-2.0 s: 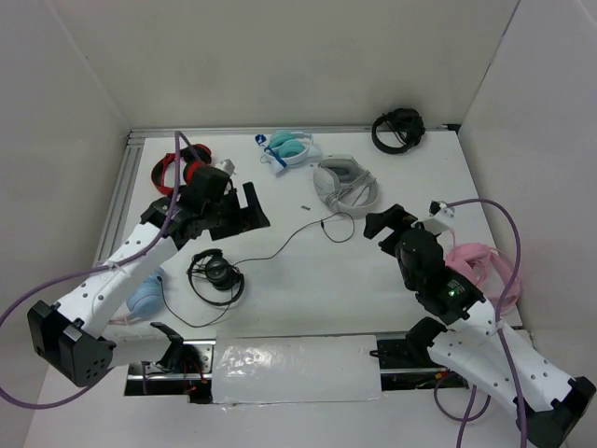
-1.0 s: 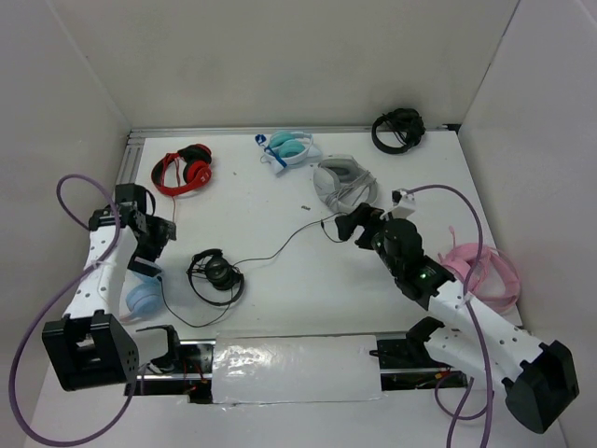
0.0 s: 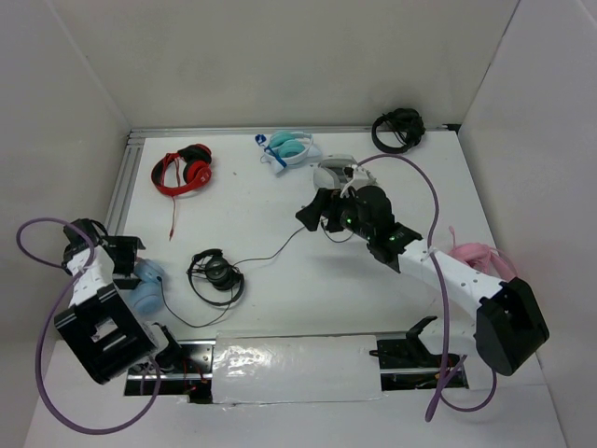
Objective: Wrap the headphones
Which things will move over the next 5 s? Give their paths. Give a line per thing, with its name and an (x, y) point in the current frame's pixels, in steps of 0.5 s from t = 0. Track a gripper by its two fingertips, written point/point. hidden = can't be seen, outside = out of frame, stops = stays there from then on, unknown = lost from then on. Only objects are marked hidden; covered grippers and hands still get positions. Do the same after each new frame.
pink and blue cat-ear headphones: (136, 291) (143, 290) (160, 263) (217, 235) (248, 240) (270, 241) (279, 232) (287, 237) (295, 240) (305, 260) (307, 262)
robot's left gripper: (139, 279)/(142, 249) (146, 277)/(148, 260) (162, 251)/(169, 235) (263, 244)/(278, 247) (287, 254)/(304, 262) (282, 257)/(297, 265) (286, 244)/(301, 252) (293, 250)/(308, 258) (270, 239)/(301, 248) (242, 226)/(268, 239) (268, 236)/(287, 255)
robot's right gripper: (297, 214)/(321, 212) (298, 213)/(322, 211) (302, 214)/(326, 210) (306, 211)/(331, 209) (305, 213)/(335, 214) (291, 222)/(319, 221) (303, 217)/(327, 216) (295, 224)/(303, 224) (311, 220)/(319, 219) (309, 241)/(313, 234) (304, 243)/(308, 235)

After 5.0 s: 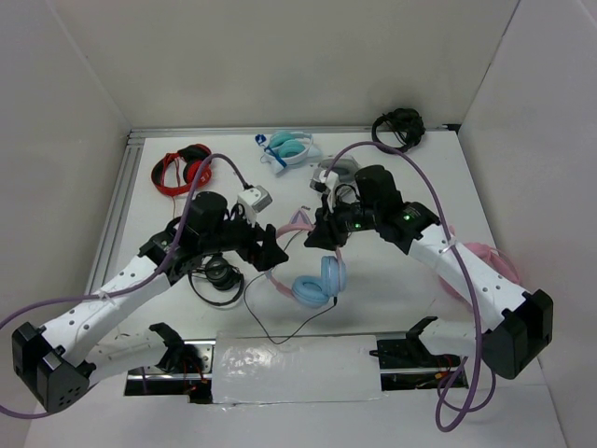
pink and blue cat-ear headphones: (307, 262) (305, 260) (281, 216) (244, 137) (231, 105) (226, 99) (218, 115) (217, 133) (230, 147) (263, 178) (288, 235)
robot's left gripper: (269, 237)/(288, 256) (277, 243)/(283, 249) (244, 210)/(253, 209) (206, 151)/(213, 146) (193, 123)/(199, 116) (191, 123)/(196, 115) (184, 137)/(188, 129) (190, 160)/(194, 151) (200, 168)/(204, 160) (235, 188)/(242, 184) (257, 230)/(265, 232)
robot's right gripper: (304, 243)/(307, 235) (302, 242)/(307, 229) (312, 216)/(336, 196) (322, 241)/(345, 227) (300, 257)/(322, 237) (266, 220)/(285, 199) (289, 233)/(289, 233) (309, 271)/(309, 271) (301, 285)/(301, 285) (271, 271)/(271, 271) (328, 185)/(328, 185)

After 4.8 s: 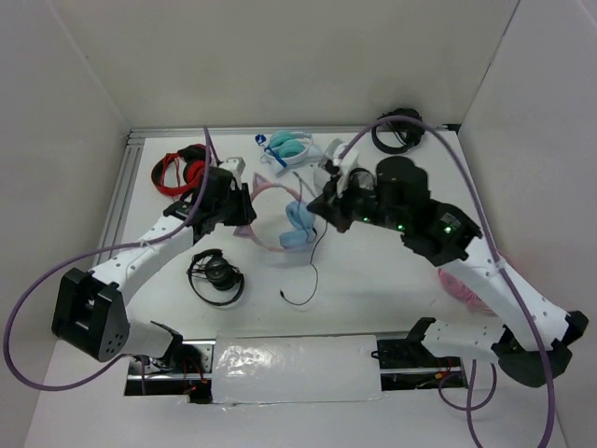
pink and blue cat-ear headphones: (278, 216) (307, 274) (300, 285) (299, 288) (302, 287) (307, 285) (316, 290) (321, 297) (316, 278) (315, 205) (318, 185)
robot's left gripper: (247, 214)/(255, 215) (279, 246)/(284, 255) (276, 256)/(280, 266) (273, 250)/(277, 258) (279, 256)/(284, 262) (281, 258)/(286, 264) (295, 246)/(299, 253) (308, 271)/(312, 279) (289, 241)/(295, 249) (273, 180)/(283, 185) (274, 153)/(285, 158)
robot's right gripper: (306, 207)/(306, 207) (337, 164)/(337, 164) (349, 184)/(349, 184) (365, 169)/(365, 169) (370, 165)/(370, 165) (369, 172)/(369, 172) (339, 177)/(339, 177) (312, 149)/(312, 149) (323, 200)/(323, 200) (293, 232)/(294, 230) (272, 242)/(276, 237)

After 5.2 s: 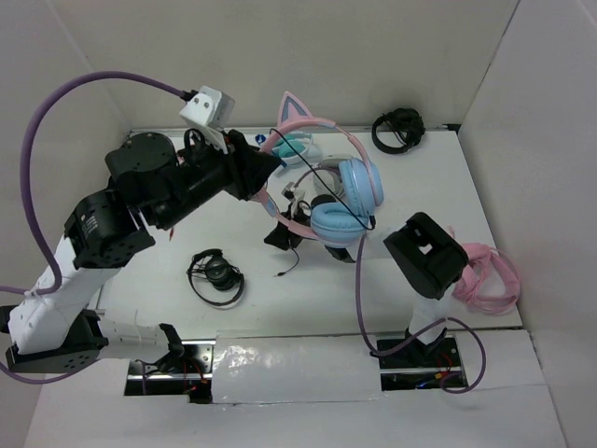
pink and blue cat-ear headphones: (319, 177) (315, 175) (314, 177) (312, 182) (312, 183) (319, 188) (316, 194) (311, 207) (305, 228) (288, 205) (269, 176)
robot's left gripper: (270, 152)/(281, 157) (266, 148)/(276, 153) (264, 146)/(274, 153) (261, 151)/(270, 158) (264, 154)/(274, 160) (276, 159)/(286, 165) (272, 164)/(281, 170) (266, 183)/(275, 188) (266, 210)/(275, 213) (260, 195)/(269, 197) (226, 173)/(234, 172)
robot's right gripper: (264, 240)/(269, 234) (245, 235)/(253, 229) (231, 236)/(242, 229) (246, 236)/(246, 236) (274, 244)/(284, 235) (237, 235)/(250, 216) (228, 235)/(240, 219) (288, 214)/(288, 214) (384, 175)/(384, 175) (374, 206)/(374, 206) (379, 213)/(379, 213)

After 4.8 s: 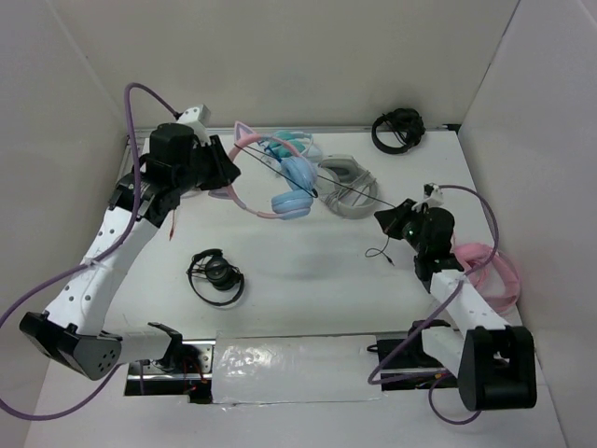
pink and blue cat-ear headphones: (269, 175) (270, 180) (281, 188) (273, 186) (263, 182) (273, 193) (299, 220) (321, 244) (324, 259) (326, 270) (325, 282)
robot's left gripper: (229, 170)/(238, 169) (225, 170)/(234, 168) (253, 180)/(261, 181) (238, 183)/(245, 184) (229, 172)/(236, 172) (241, 184)/(248, 184) (271, 196)/(278, 199) (304, 218)/(308, 223) (307, 239)/(311, 244) (314, 245)/(317, 250) (315, 255)/(317, 260)
robot's right gripper: (378, 213)/(378, 213) (357, 214)/(357, 214) (321, 227)/(321, 227) (359, 222)/(359, 222) (360, 235)/(360, 235) (347, 230)/(347, 230) (334, 220)/(334, 220) (329, 214)/(330, 213) (327, 226)/(330, 220) (330, 212)/(334, 204) (337, 215)/(339, 204)

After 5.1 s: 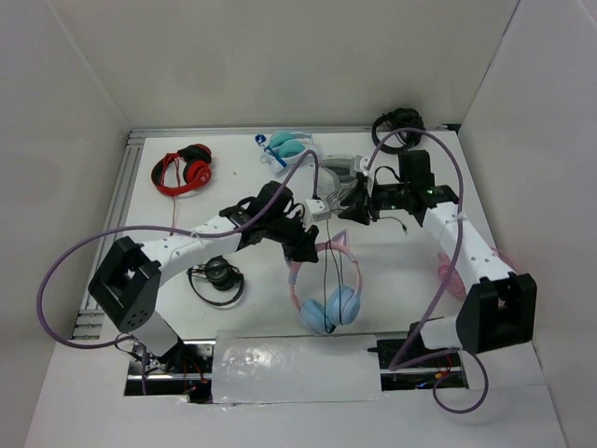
pink and blue cat-ear headphones: (325, 284) (327, 282) (335, 257) (339, 241) (339, 243) (338, 249) (332, 259) (327, 266) (318, 261) (301, 239) (262, 203)
robot's left gripper: (316, 255)/(318, 260) (319, 253)/(321, 258) (323, 214)/(327, 220) (321, 206)/(324, 212) (319, 211)/(323, 216) (320, 217)/(324, 222) (315, 216)/(319, 222) (308, 236)/(312, 241) (304, 229)/(308, 235) (278, 215)/(283, 218) (231, 198)/(237, 199)
robot's right gripper: (337, 216)/(339, 205) (333, 220)/(333, 218) (331, 221)/(346, 213) (318, 241)/(336, 224) (303, 252)/(322, 226) (284, 227)/(295, 212) (311, 214)/(311, 214) (371, 180)/(371, 180) (359, 201)/(359, 201) (405, 205)/(405, 205) (442, 222)/(442, 222)

